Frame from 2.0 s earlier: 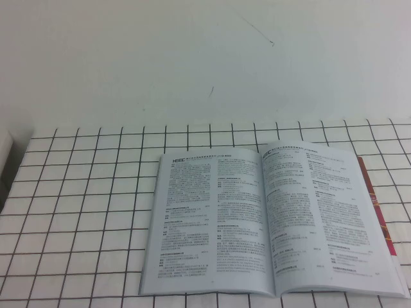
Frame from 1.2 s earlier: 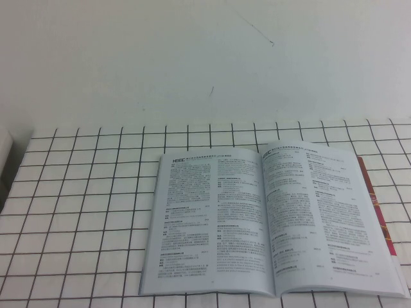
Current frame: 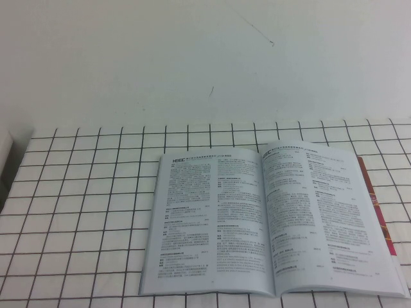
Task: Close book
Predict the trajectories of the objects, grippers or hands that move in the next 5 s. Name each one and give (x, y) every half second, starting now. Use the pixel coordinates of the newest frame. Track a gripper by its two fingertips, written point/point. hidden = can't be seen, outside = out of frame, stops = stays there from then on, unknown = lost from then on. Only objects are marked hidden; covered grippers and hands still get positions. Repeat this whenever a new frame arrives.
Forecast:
white catalogue book: (272, 221) (272, 221) (272, 221) (272, 221) (272, 221) (272, 221) (276, 220) (281, 220) (291, 220) (305, 221) (316, 222)
left gripper: outside outside outside (18, 260)/(20, 266) (107, 203)/(107, 214) (155, 205)/(153, 217) (169, 205)/(168, 217) (178, 201)/(176, 212) (207, 188)/(206, 200) (250, 169)/(249, 182) (264, 159)/(264, 172)
right gripper: outside outside outside outside (332, 194)/(336, 205) (292, 204)/(297, 214) (284, 211)/(289, 220) (286, 216)/(291, 226) (306, 209)/(312, 218) (338, 193)/(346, 203) (363, 180)/(373, 191)

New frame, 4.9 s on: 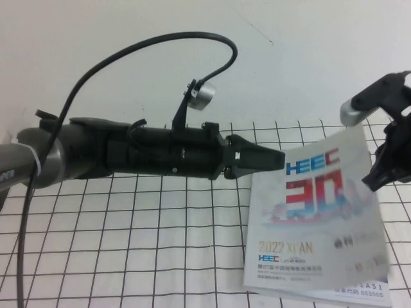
left gripper: (284, 154)/(283, 167) (184, 178)/(187, 188) (83, 203)/(90, 209) (23, 232)/(32, 236) (25, 263)/(34, 267) (26, 282)/(35, 286) outside outside outside outside outside

